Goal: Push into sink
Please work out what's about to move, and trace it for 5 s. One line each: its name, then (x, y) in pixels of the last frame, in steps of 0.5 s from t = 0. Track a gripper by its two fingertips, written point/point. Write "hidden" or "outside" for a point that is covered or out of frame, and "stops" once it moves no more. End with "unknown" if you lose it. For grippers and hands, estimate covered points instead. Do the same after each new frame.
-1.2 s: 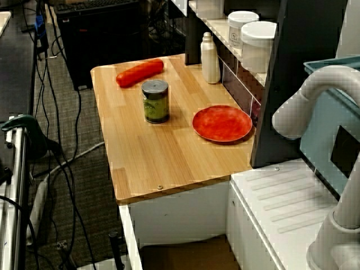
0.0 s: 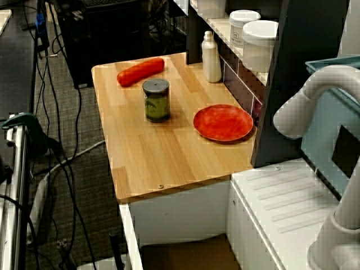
black robot gripper: (82, 39)/(82, 35) (120, 54)/(120, 51) (156, 54)/(156, 51) (146, 60)/(146, 56) (135, 65)/(135, 62) (131, 74)/(131, 70) (131, 84)/(131, 81) (131, 95)/(131, 91) (131, 105)/(131, 101) (132, 75)/(132, 71) (139, 64)/(139, 60)

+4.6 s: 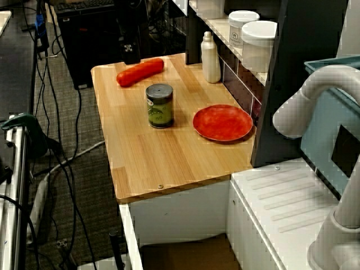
green can: (160, 106) (160, 106) (160, 111) (158, 122) (156, 134) (154, 152) (170, 205) (197, 253) (207, 258) stops
black robot gripper: (133, 64)/(133, 60) (141, 64)/(141, 61) (146, 75)/(146, 71) (147, 102)/(147, 98) (147, 128)/(147, 124) (140, 146)/(140, 142) (125, 182)/(125, 177) (94, 220)/(95, 214) (74, 233)/(75, 227) stops

